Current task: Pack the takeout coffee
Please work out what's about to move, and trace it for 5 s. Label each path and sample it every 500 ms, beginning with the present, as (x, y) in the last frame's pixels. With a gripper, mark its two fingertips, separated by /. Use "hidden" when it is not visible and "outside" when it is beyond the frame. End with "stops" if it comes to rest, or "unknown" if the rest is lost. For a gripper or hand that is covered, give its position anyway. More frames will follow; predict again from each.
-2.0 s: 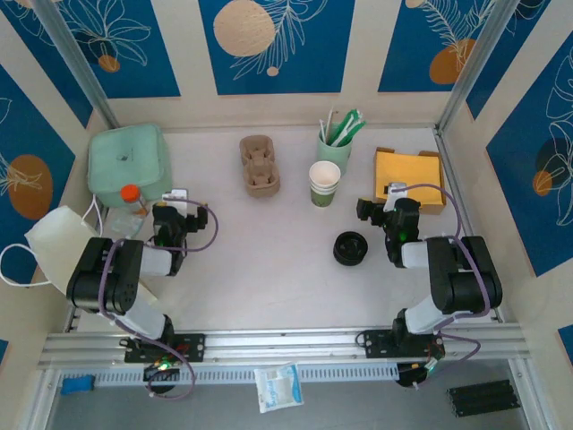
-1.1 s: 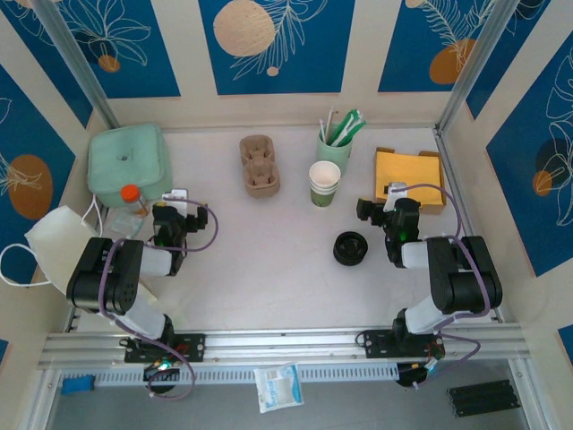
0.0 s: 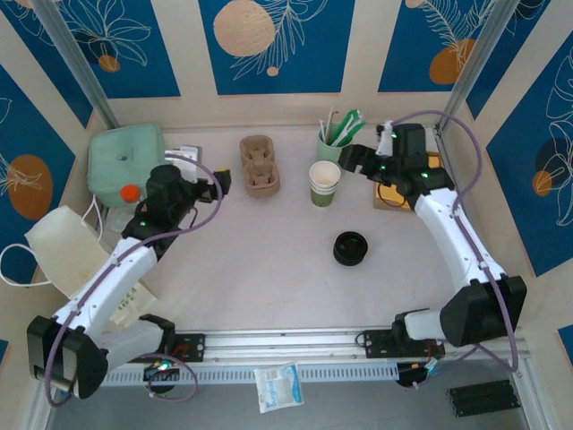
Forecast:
green paper cup: (324, 181) (324, 181) (324, 181) (324, 181) (322, 180) (319, 177) (318, 175) (314, 175) (304, 182) (294, 189) (285, 225)
stack of green paper cups: (323, 186) (323, 186) (323, 186) (323, 186) (321, 186) (318, 184) (317, 184) (316, 184) stops
robot's left gripper: (189, 166)/(223, 169) (217, 196)/(249, 201) (222, 200)/(254, 206) (225, 199)/(257, 206) (225, 199)/(257, 205) (225, 199)/(257, 205) (225, 199)/(257, 206) (226, 199)/(258, 206) (226, 199)/(258, 206) (224, 201)/(256, 208) (208, 216)/(241, 222)
robot's right gripper: (345, 157)/(369, 165) (325, 170)/(347, 174) (330, 170)/(345, 173) (336, 171)/(346, 173) (335, 173)/(341, 174) (336, 173)/(336, 173) (333, 168)/(334, 168) (332, 174)/(332, 174) (331, 169)/(331, 169) (330, 150)/(330, 150) (303, 217)/(303, 217)

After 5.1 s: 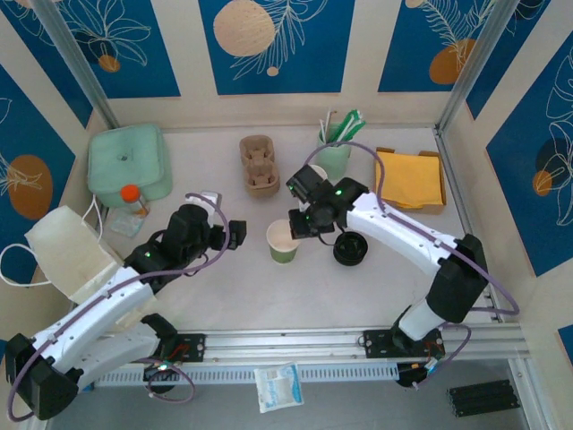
black cup lid: (350, 247) (350, 247) (350, 247) (350, 247) (350, 247) (350, 247) (351, 245) (354, 240) (356, 236) (327, 198) (299, 161)
robot's left gripper: (208, 217)/(240, 222) (209, 220)/(242, 225) (213, 223)/(245, 228) (223, 218)/(254, 225) (231, 220)/(262, 228) (234, 222)/(265, 230) (235, 223)/(266, 231) (235, 223)/(266, 231) (237, 222)/(268, 230) (240, 213)/(271, 217) (237, 155)/(247, 138)
robot's right gripper: (301, 230)/(301, 230) (302, 235)/(303, 235) (301, 236)/(312, 235) (330, 223)/(348, 223) (336, 237)/(351, 237) (335, 241)/(347, 241) (336, 243)/(343, 242) (340, 241)/(341, 241) (342, 237)/(342, 237) (326, 206)/(326, 206) (294, 155)/(294, 156)

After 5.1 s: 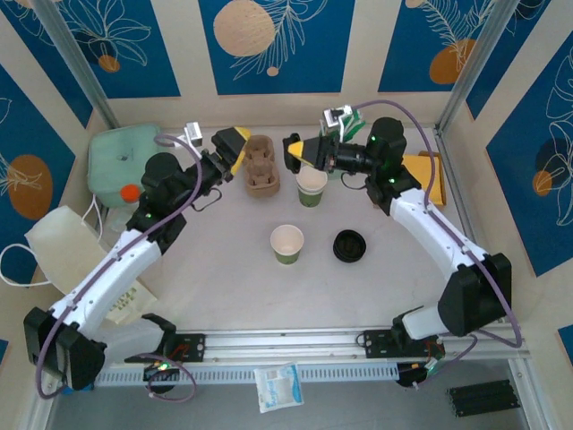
black cup lid: (293, 153) (274, 142) (270, 143) (270, 144) (270, 145) (270, 148) (270, 151) (272, 163) (276, 190) (280, 216) (284, 233)
robot's left gripper: (243, 151)/(248, 133) (255, 146)/(248, 124) (266, 150)/(259, 127) (270, 150)/(263, 129) (272, 150)/(266, 131) (272, 149)/(267, 133) (272, 148)/(267, 134) (264, 161)/(267, 150) (267, 194)/(284, 195) (272, 217)/(294, 227) (273, 223)/(295, 233)
robot's right gripper: (290, 149)/(290, 149) (275, 138)/(275, 138) (271, 140)/(271, 140) (270, 141)/(270, 141) (270, 142)/(270, 142) (270, 142)/(270, 142) (273, 141)/(272, 143) (300, 158)/(305, 161) (308, 211)/(322, 215) (318, 220)/(335, 225) (313, 225)/(331, 229)

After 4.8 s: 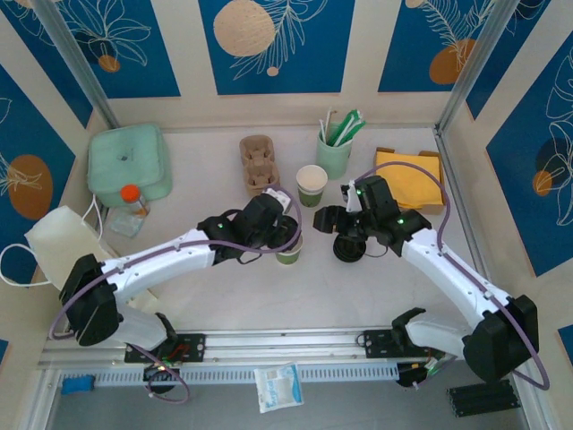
black cup lid: (283, 232) (285, 235) stops
robot's left gripper: (273, 222)/(294, 231) (274, 225)/(295, 236) (279, 230)/(299, 241) (280, 230)/(303, 243) (283, 227)/(308, 242) (272, 215)/(301, 231) (249, 222)/(278, 231) (249, 230)/(277, 238) (252, 232)/(279, 239) stops
robot's right gripper: (316, 222)/(333, 227) (313, 226)/(331, 230) (314, 226)/(331, 231) (313, 227)/(331, 232) (314, 226)/(332, 230) (317, 229)/(336, 233) (306, 240)/(325, 242) (304, 241)/(323, 243) (305, 244)/(323, 246) (305, 241)/(323, 244) (301, 233)/(320, 235)

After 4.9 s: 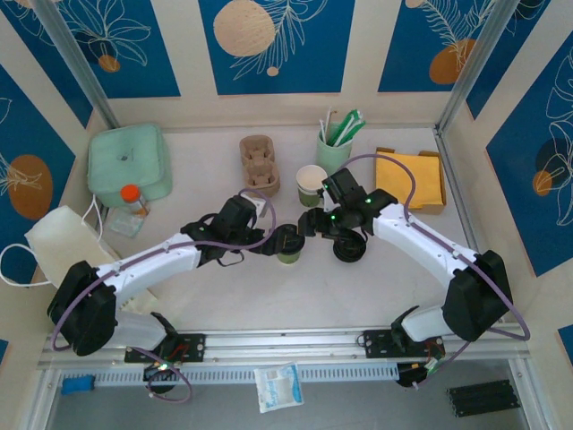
robot's left gripper: (252, 232)/(280, 239) (257, 221)/(286, 227) (249, 220)/(278, 224) (244, 227)/(274, 231) (246, 234)/(275, 237) (250, 223)/(280, 226) (249, 214)/(278, 218) (228, 203)/(259, 204) (214, 211)/(244, 211) (210, 216)/(239, 215) (210, 218)/(239, 216)
robot's right gripper: (303, 231)/(322, 234) (298, 238)/(316, 240) (298, 243)/(317, 244) (303, 233)/(322, 235) (302, 231)/(321, 233) (305, 224)/(325, 227) (309, 204)/(334, 203) (303, 192)/(336, 187) (283, 215)/(312, 207) (279, 231)/(308, 220) (279, 234)/(306, 224)

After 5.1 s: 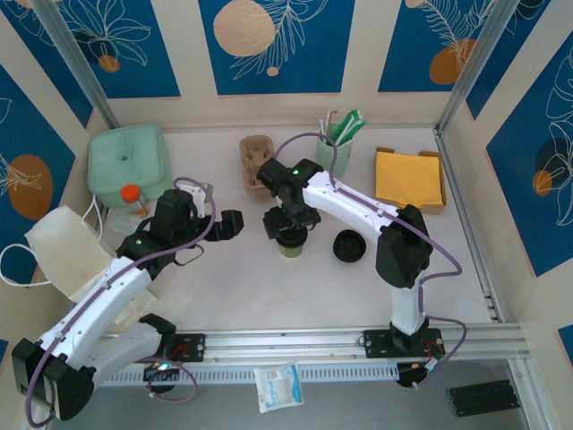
green paper cup: (290, 239) (290, 239) (297, 229) (322, 215) (341, 203) (343, 209) (344, 209) (343, 209) (343, 209) hidden hidden
black cup lid: (291, 233) (291, 233) (298, 223) (324, 209) (343, 198) (345, 202) (346, 202) (344, 202) (344, 202) hidden hidden
robot's left gripper: (210, 218)/(239, 216) (211, 217)/(239, 216) (214, 218)/(242, 217) (218, 216)/(245, 215) (219, 215)/(247, 214) (220, 216)/(247, 214) (220, 215)/(247, 214) (220, 215)/(247, 213) (215, 202)/(244, 201) (147, 189)/(188, 187) (77, 201)/(123, 187)
robot's right gripper: (279, 234)/(306, 224) (280, 235)/(303, 226) (289, 221)/(311, 214) (318, 205)/(341, 202) (336, 193)/(359, 193) (335, 198)/(360, 198) (331, 199)/(363, 199) (330, 194)/(362, 194) (323, 183)/(356, 183) (268, 217)/(299, 209) (239, 243)/(267, 233)

